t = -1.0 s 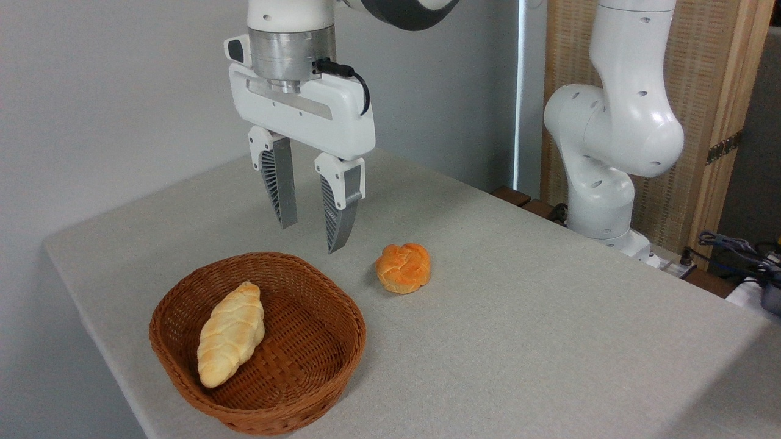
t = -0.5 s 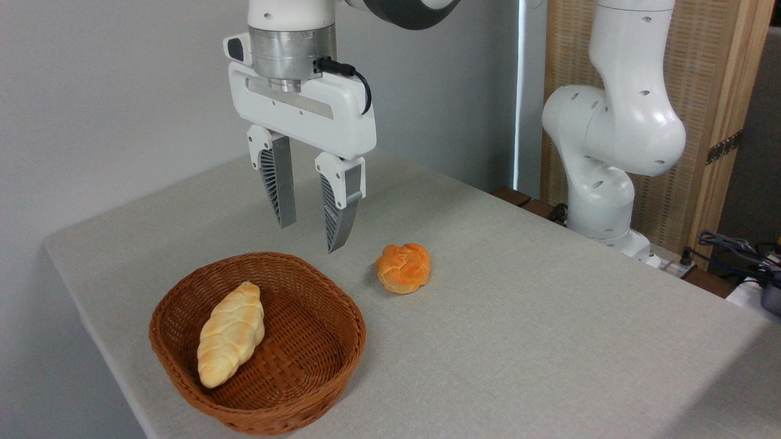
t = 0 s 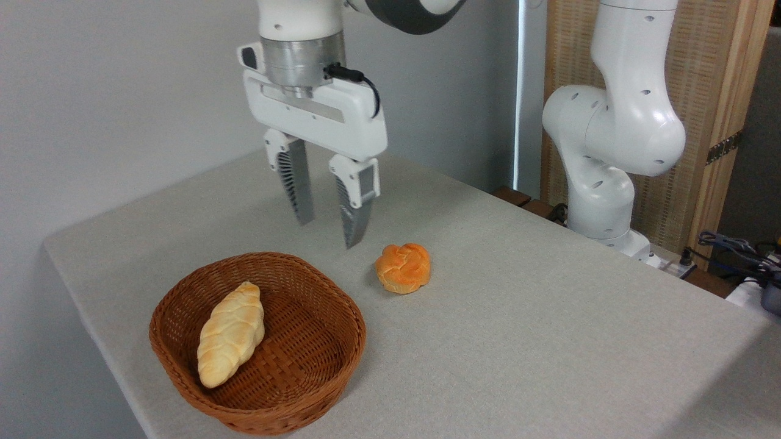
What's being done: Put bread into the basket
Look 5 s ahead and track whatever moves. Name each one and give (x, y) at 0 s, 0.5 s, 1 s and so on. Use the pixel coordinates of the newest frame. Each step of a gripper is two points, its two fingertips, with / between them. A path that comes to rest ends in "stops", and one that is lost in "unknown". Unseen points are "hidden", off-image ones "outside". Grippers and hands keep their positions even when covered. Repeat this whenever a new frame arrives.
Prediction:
round orange bread roll: (403, 268) (403, 268) (403, 268) (404, 269) (404, 270) (392, 263) (349, 267) (289, 279) (290, 296) (296, 319) (297, 321)
robot gripper: (305, 223)/(351, 248) (370, 233)/(411, 254) (378, 247)/(413, 269) (383, 260)/(417, 280) (385, 263)/(416, 281) (374, 257)/(401, 271) (334, 260)/(358, 273) (276, 271)/(299, 284) (273, 280)/(301, 298) (271, 264)/(309, 293) (287, 222)/(328, 249)

